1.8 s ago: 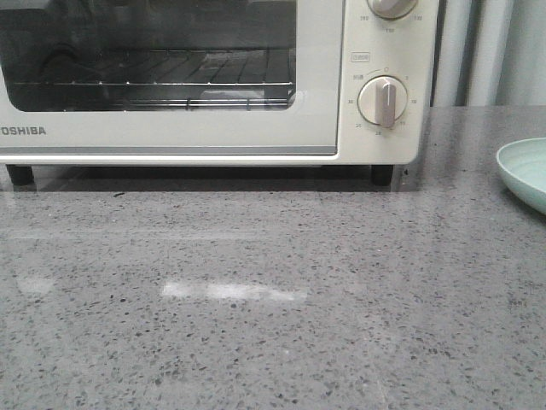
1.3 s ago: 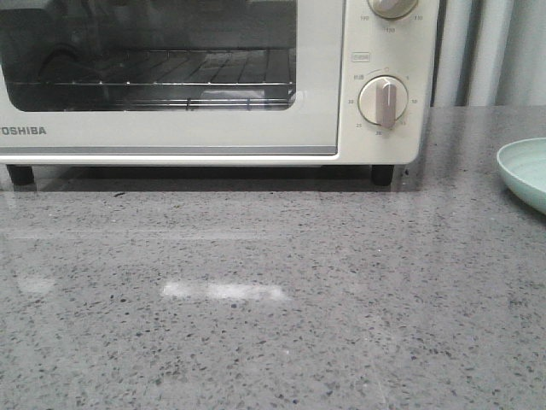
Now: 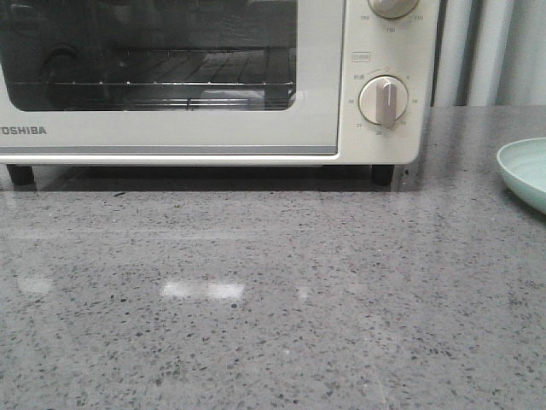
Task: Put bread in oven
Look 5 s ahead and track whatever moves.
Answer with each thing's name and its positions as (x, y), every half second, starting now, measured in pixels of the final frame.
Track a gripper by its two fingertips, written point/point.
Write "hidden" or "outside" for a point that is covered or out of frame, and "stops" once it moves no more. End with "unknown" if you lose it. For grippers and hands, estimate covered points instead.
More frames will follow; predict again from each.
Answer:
oven door with glass window: (169, 75) (169, 75) (169, 75) (169, 75) (169, 75) (169, 75) (175, 77) (175, 217) stops

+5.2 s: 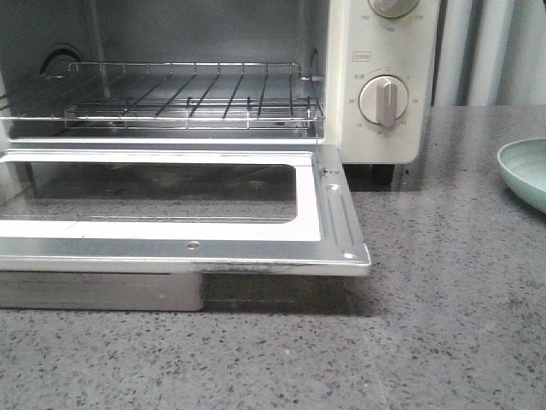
golden croissant bread: hidden hidden (522, 15) (477, 36) (337, 48) (257, 45) (210, 56) (194, 53) (191, 58) (195, 79) (195, 79)
black gripper: outside outside outside outside (329, 42)/(317, 24) (284, 43)/(274, 26) (235, 59)/(229, 39) (211, 64)/(214, 42) (194, 74)/(206, 50) (172, 90)/(204, 63) (131, 81)/(224, 47)

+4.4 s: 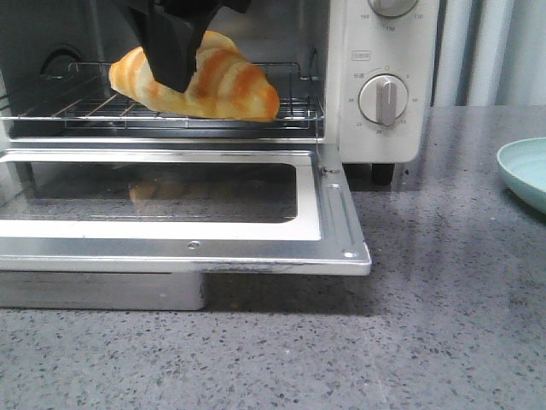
black gripper: (180, 91)/(200, 66) (139, 83)/(220, 50) (127, 54)/(215, 13) (154, 45)/(227, 1) outside outside outside outside outside outside outside

